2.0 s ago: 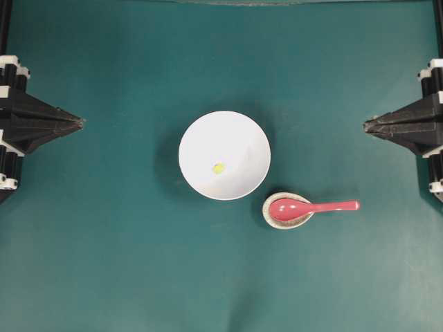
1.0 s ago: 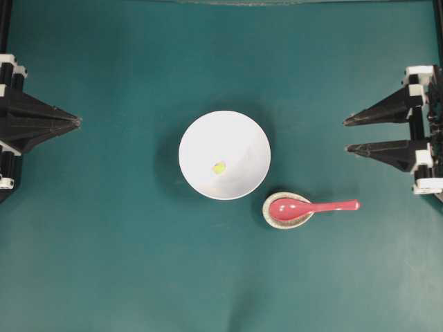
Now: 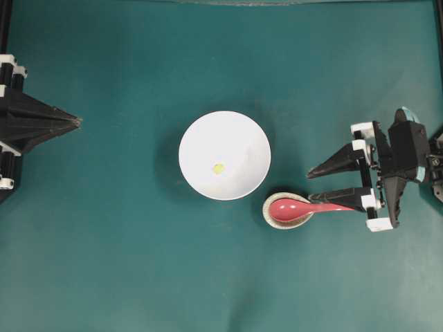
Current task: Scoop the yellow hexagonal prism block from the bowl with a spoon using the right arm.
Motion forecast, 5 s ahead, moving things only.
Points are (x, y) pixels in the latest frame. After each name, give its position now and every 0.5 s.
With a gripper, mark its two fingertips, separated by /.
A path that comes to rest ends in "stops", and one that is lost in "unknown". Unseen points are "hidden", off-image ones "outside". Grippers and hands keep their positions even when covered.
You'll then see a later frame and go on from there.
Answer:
right gripper: (307, 175)/(309, 198) (310, 190)/(313, 212) (312, 198)/(314, 218) (312, 199)/(314, 217) (313, 201)/(315, 213) (311, 201)/(312, 215) (311, 200)/(313, 213) (313, 198)/(314, 210) (316, 195)/(316, 207) (318, 191)/(318, 208) (318, 190)/(320, 208)

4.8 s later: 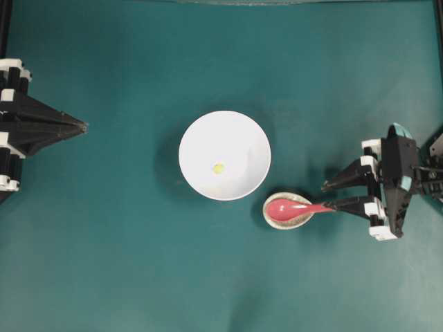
red spoon: (307, 208) (307, 208) (307, 208) (307, 208) (306, 209) (296, 202) (279, 179) (267, 153) (258, 151) (254, 159) (243, 160)
yellow hexagonal block: (219, 168) (219, 168) (219, 168) (219, 168) (219, 168) (219, 168) (219, 168) (219, 168) (219, 168) (218, 168) (210, 160)
right gripper: (321, 187)/(323, 205) (312, 195)/(315, 213) (313, 196)/(315, 214) (314, 199)/(316, 214) (314, 202)/(315, 214) (309, 194)/(308, 208) (295, 170)/(294, 183) (281, 146)/(280, 156) (268, 145)/(267, 153) (264, 152)/(262, 161) (253, 154)/(252, 162)

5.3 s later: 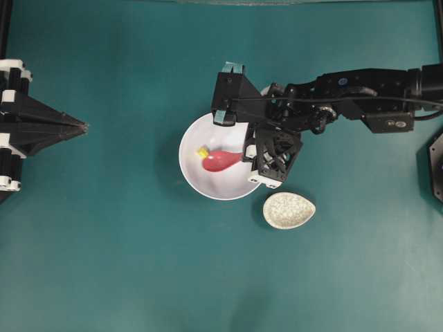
red spoon: (234, 158) (227, 152) (237, 150) (261, 152) (259, 158) (254, 157) (244, 155) (233, 155) (222, 152) (218, 145) (220, 135)
yellow hexagonal block: (203, 152) hidden hidden (229, 164) (229, 164) (225, 163) (214, 161) (202, 162) (194, 156) (191, 148) (192, 136)
right gripper: (244, 153)/(243, 161) (238, 146)/(237, 154) (247, 145)/(246, 153) (268, 147)/(267, 155) (265, 152)/(264, 160) (257, 152)/(257, 161) (248, 150)/(247, 158) (239, 149)/(239, 158) (228, 147)/(228, 155) (226, 140)/(225, 148) (233, 130)/(231, 138)

